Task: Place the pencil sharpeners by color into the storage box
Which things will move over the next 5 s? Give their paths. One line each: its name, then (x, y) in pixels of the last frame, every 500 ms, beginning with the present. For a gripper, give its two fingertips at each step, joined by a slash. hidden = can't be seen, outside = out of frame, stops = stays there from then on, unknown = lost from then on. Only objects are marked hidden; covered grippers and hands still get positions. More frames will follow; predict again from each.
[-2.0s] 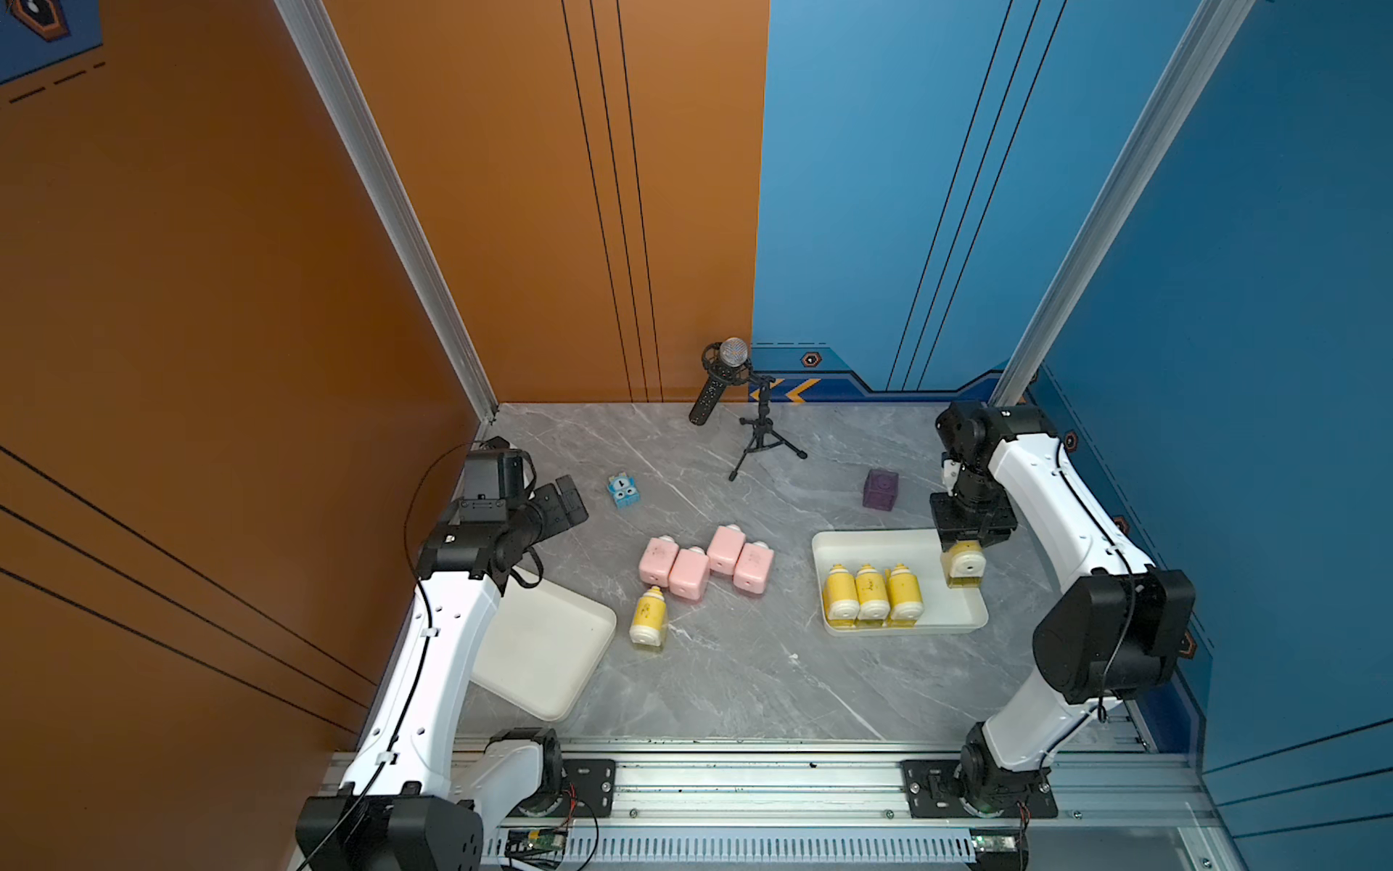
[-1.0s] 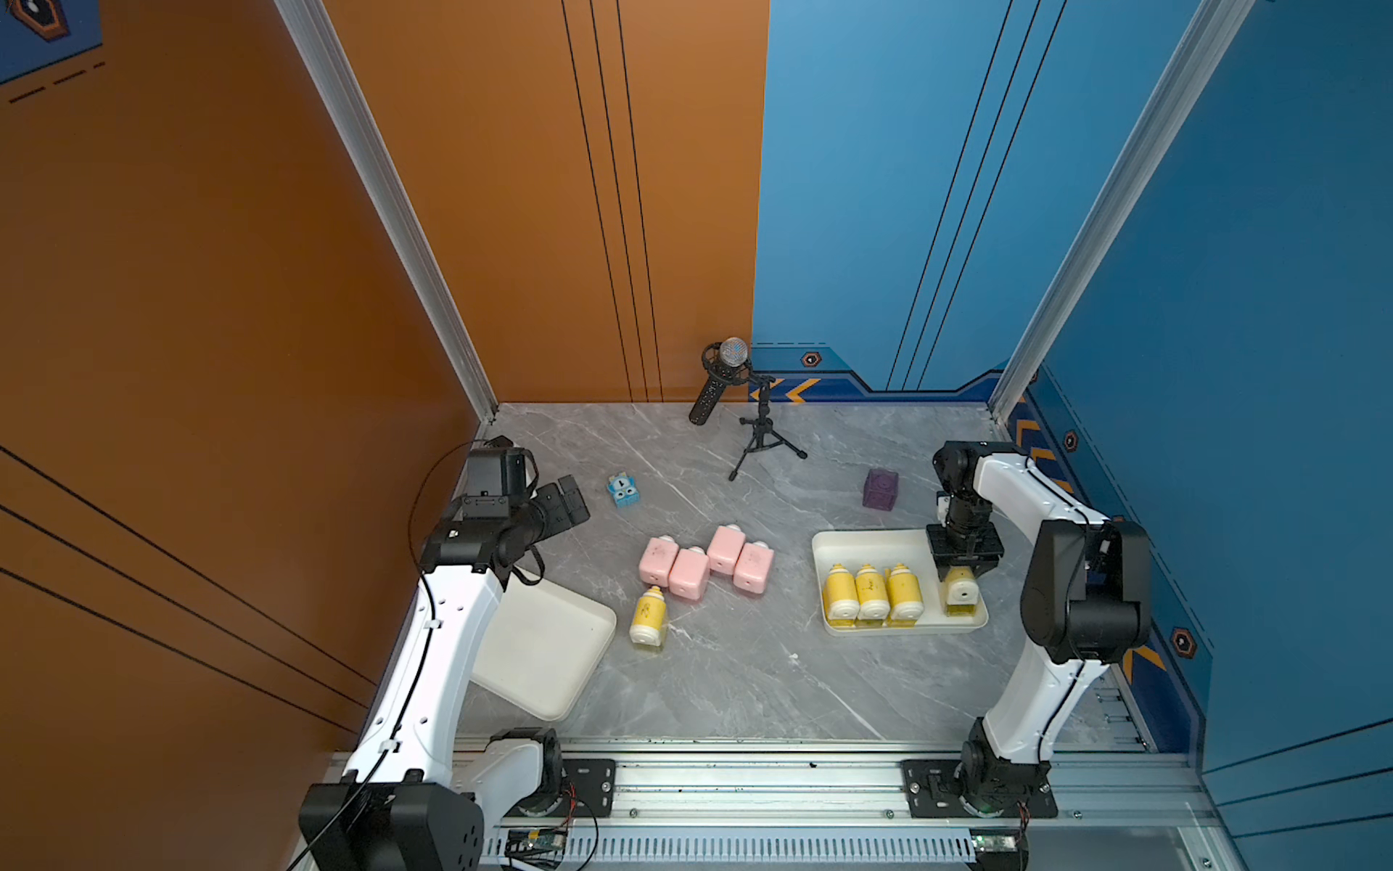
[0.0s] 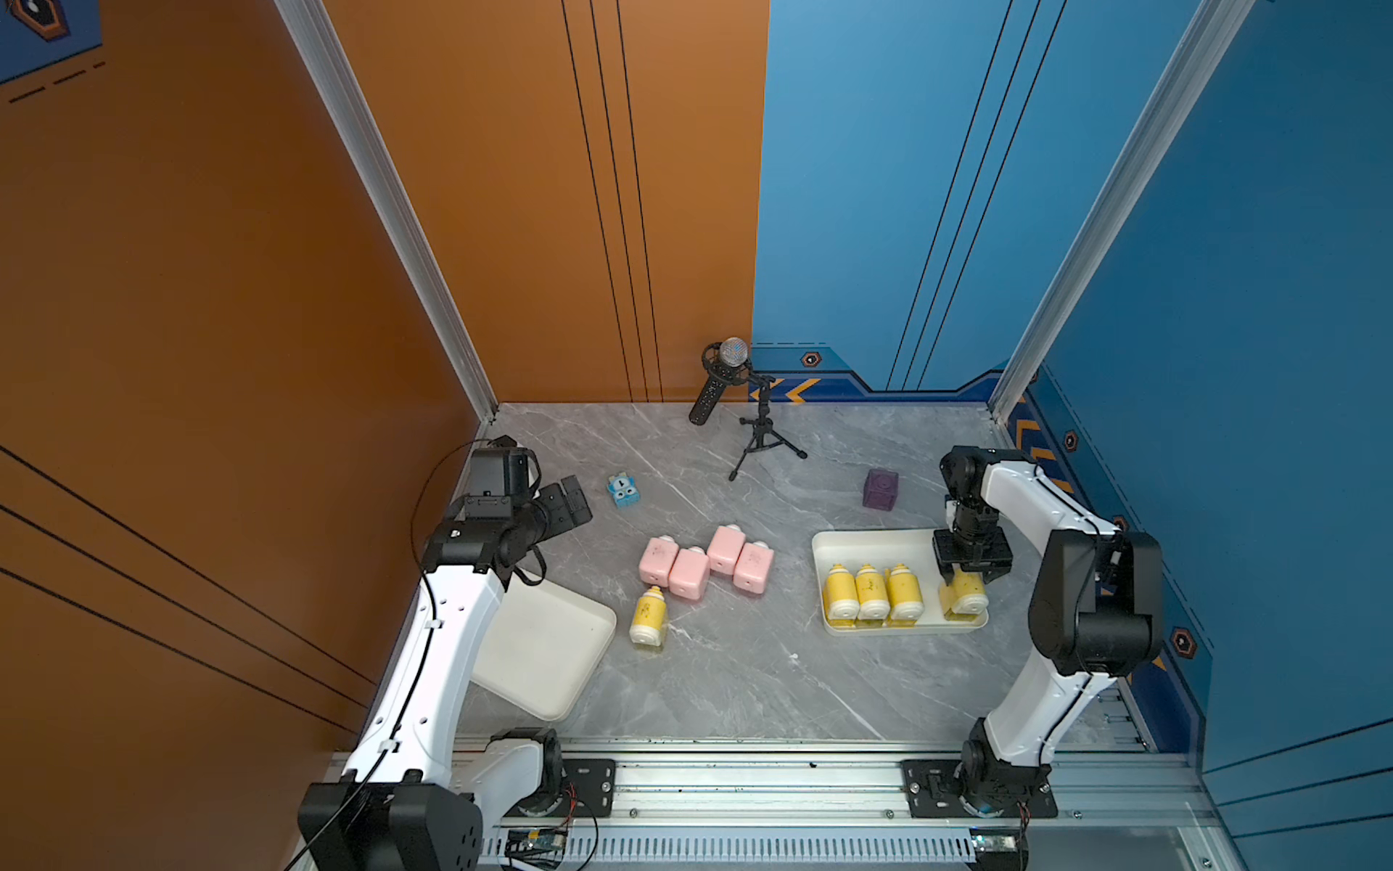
yellow pencil sharpener: (649, 618) (649, 618) (649, 618) (649, 618) (649, 618) (649, 618) (649, 619) (655, 622) (666, 627) (741, 597) (826, 569)
robot's right gripper: (949, 583)/(984, 582) (932, 541)/(968, 539) (845, 538)/(880, 535) (764, 570)/(802, 566) (686, 602)/(726, 597) (642, 618)/(683, 614) (632, 620)/(673, 618) (640, 623)/(668, 621) (651, 630)/(680, 627) (682, 615)/(711, 609) (814, 567)/(846, 561)

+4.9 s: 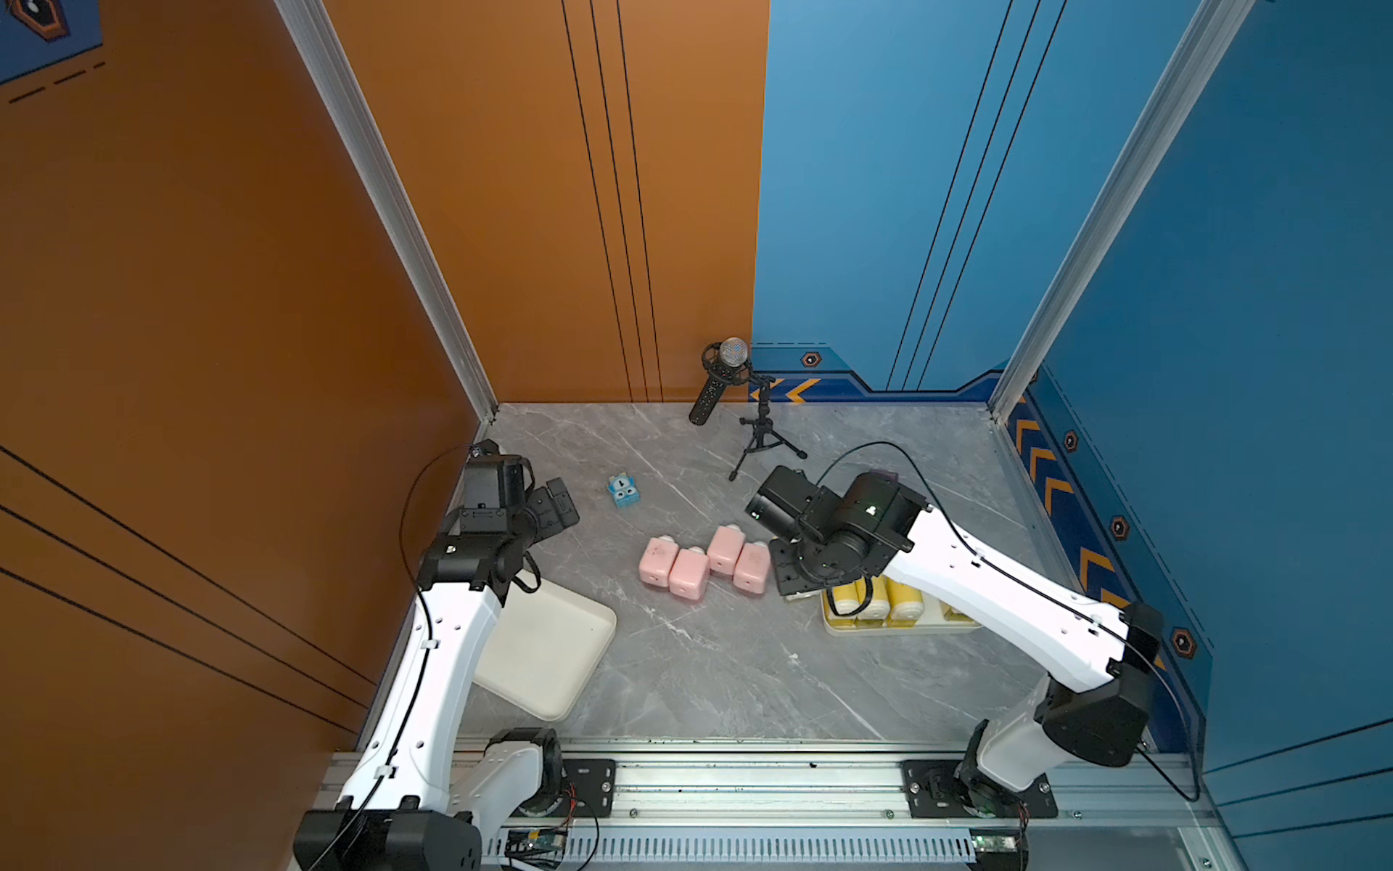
yellow pencil sharpener: (801, 573) (910, 560) (953, 575) (949, 579) (945, 584) (943, 587) (941, 591) stops
robot's right gripper: (782, 574)/(814, 568) (903, 553)/(936, 551) (938, 571)/(970, 570) (935, 574)/(966, 573) (929, 579)/(959, 579) (926, 582)/(956, 584) (923, 584)/(951, 585) stops

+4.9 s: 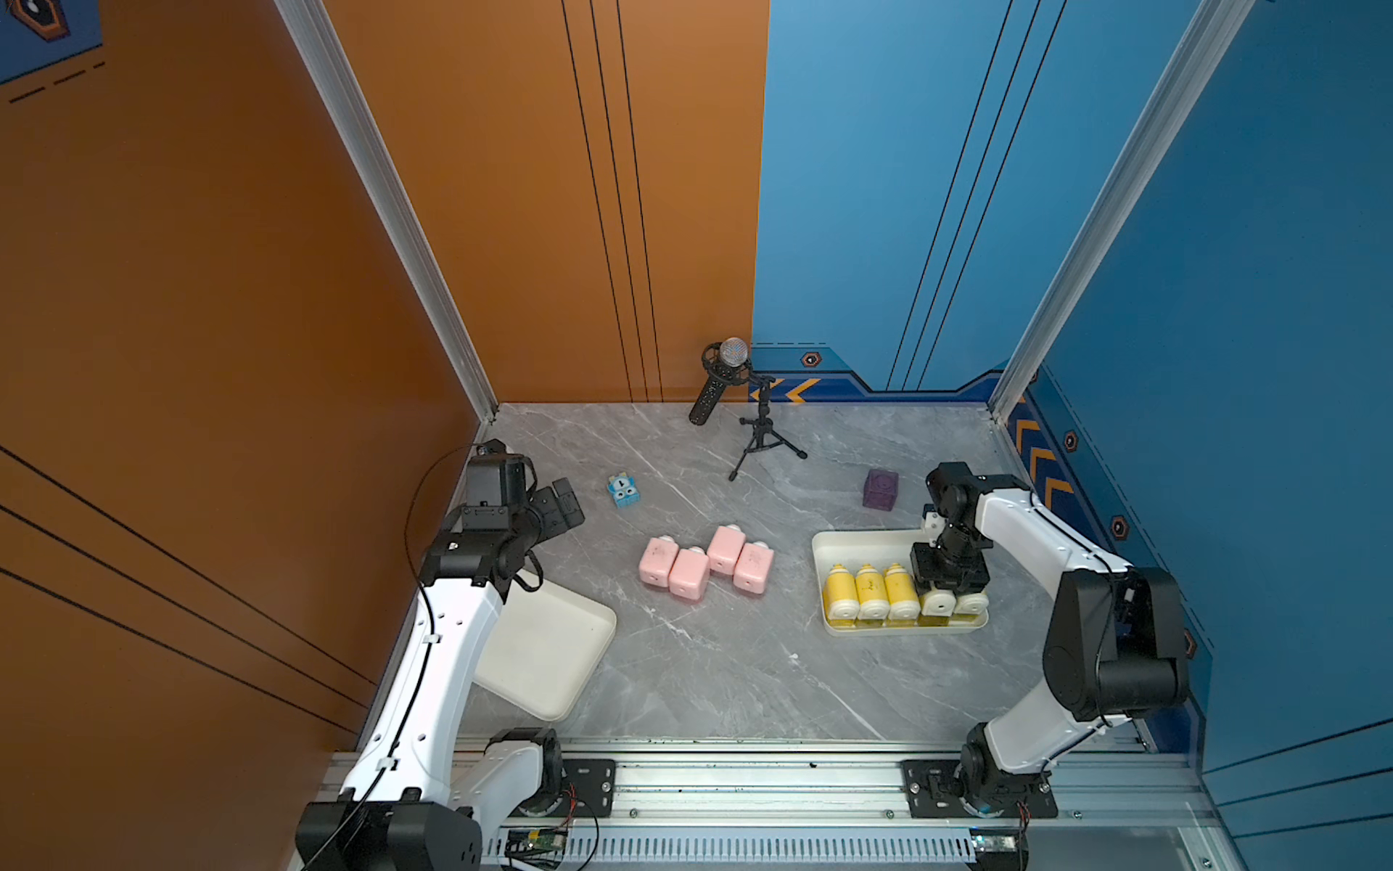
white storage tray: (525, 638) (525, 638) (525, 638) (525, 638) (525, 638) (525, 638) (525, 638) (525, 638) (520, 664) (522, 662) (536, 606)
robot's left gripper: (514, 520)/(570, 496) (514, 520)/(570, 496) (514, 520)/(570, 496) (517, 521)/(573, 498) (552, 526)/(611, 512) (586, 587)/(635, 584) (583, 624)/(621, 621) (596, 644)/(618, 642) (603, 647)/(611, 646) (603, 634)/(604, 634) (620, 570)/(621, 570)
robot's right gripper: (917, 593)/(948, 594) (918, 592)/(949, 593) (924, 588)/(956, 589) (931, 574)/(965, 577) (928, 553)/(963, 558) (925, 545)/(960, 550) stops

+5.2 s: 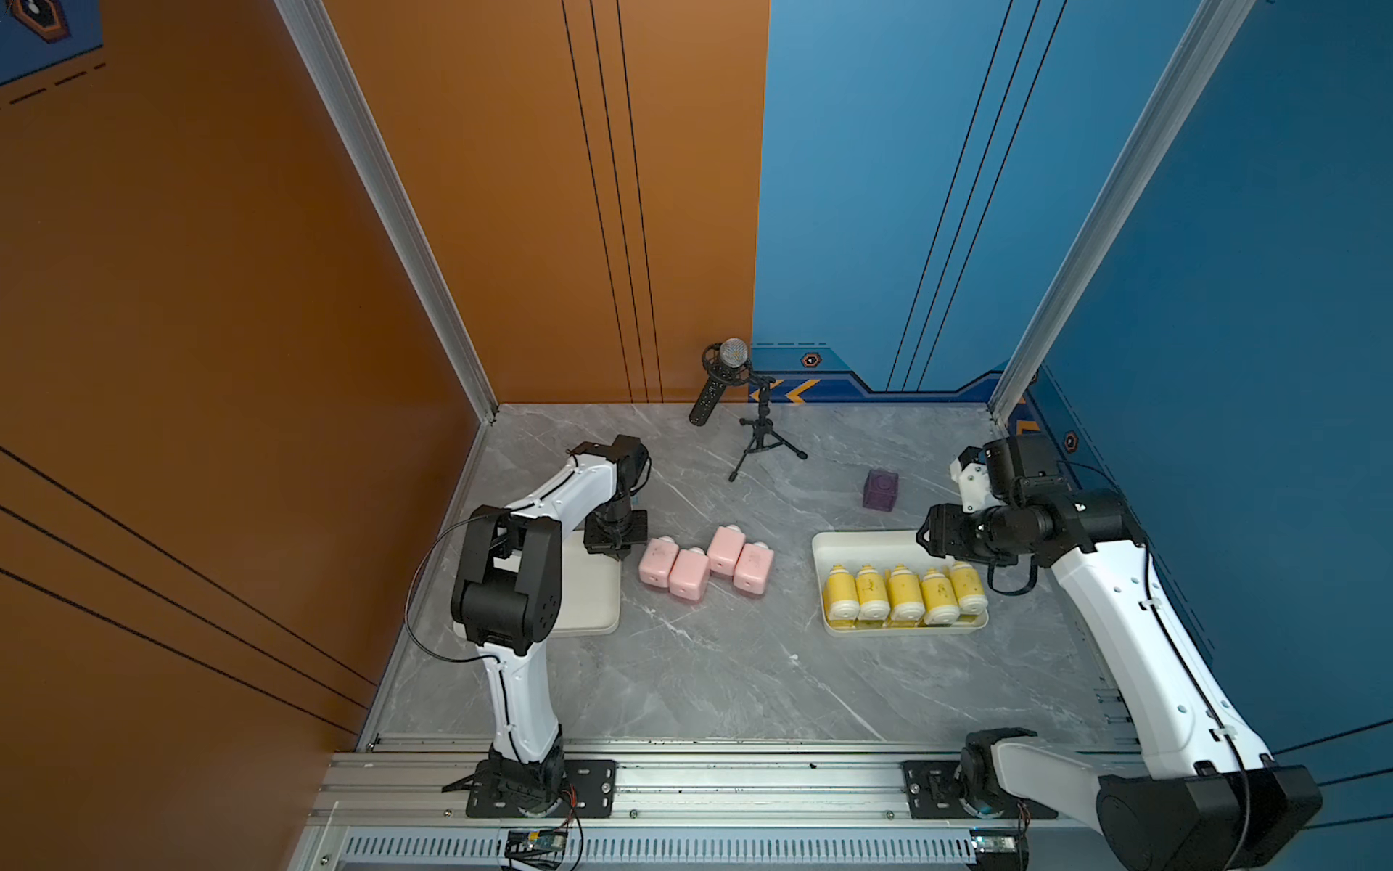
pink pencil sharpener: (657, 562) (657, 562) (657, 562) (657, 562) (657, 562) (657, 562) (657, 562) (646, 551) (627, 538) (594, 568) (595, 594)
robot's left gripper: (622, 557)/(623, 557) (619, 551)/(631, 551) (635, 524)/(663, 526) (644, 531)/(679, 537) (642, 545)/(677, 554) (643, 553)/(675, 562) (645, 557)/(673, 565) (643, 556)/(672, 563) (611, 530)/(642, 534) (577, 566)/(609, 567) (578, 593)/(609, 593)

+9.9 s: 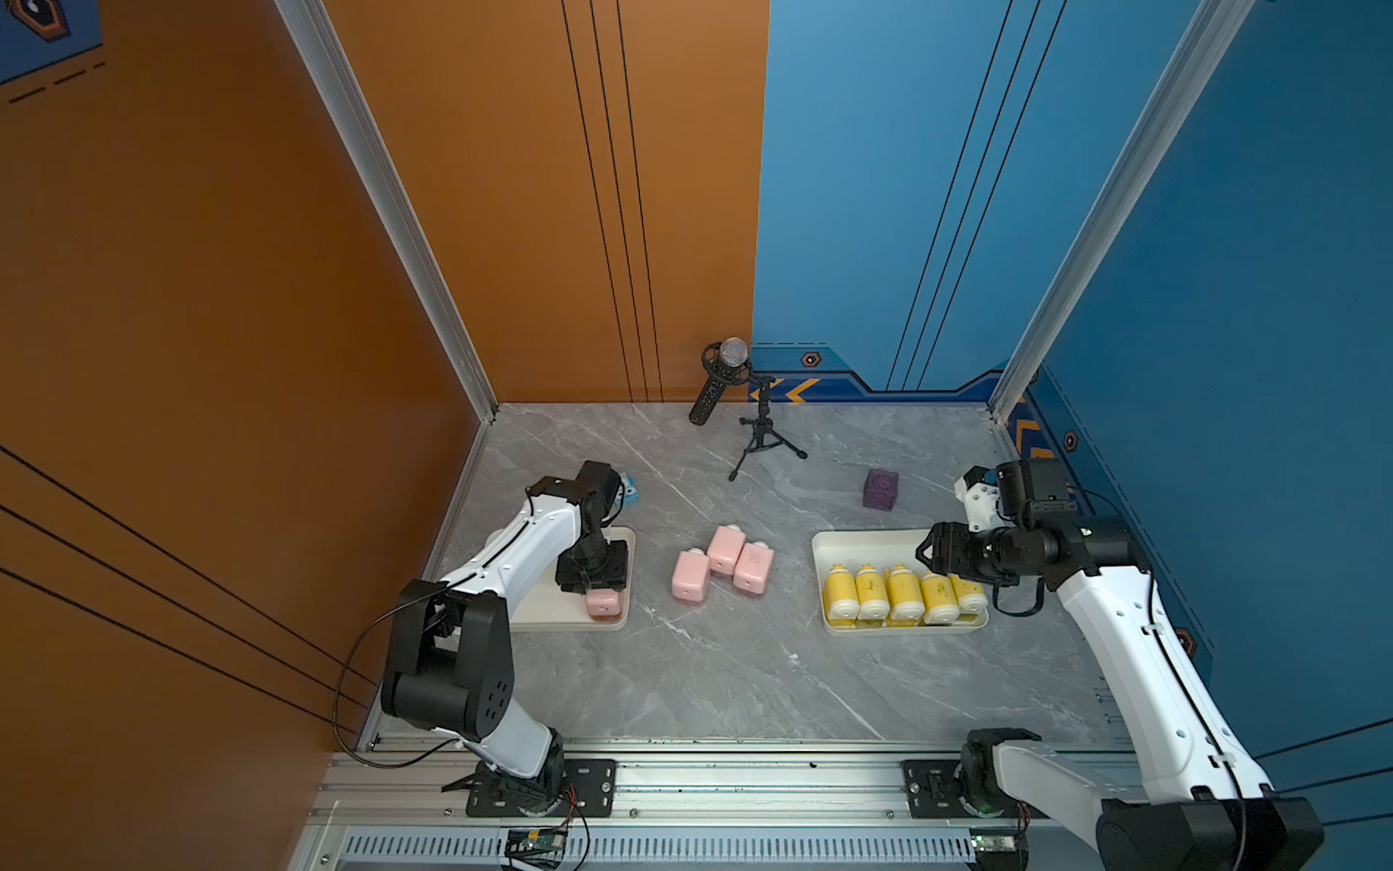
pink pencil sharpener: (690, 575) (690, 575) (690, 575) (690, 575) (690, 575) (690, 575) (690, 575) (688, 575) (640, 539) (569, 554) (557, 584)
robot's left gripper: (589, 591)/(620, 589) (590, 587)/(621, 584) (588, 595)/(624, 591) (582, 576)/(620, 572) (614, 556)/(656, 555) (671, 561)/(711, 568) (678, 569)/(713, 577) (677, 570)/(707, 577) (639, 531)/(671, 535) (544, 547)/(579, 545) (539, 582)/(572, 579)

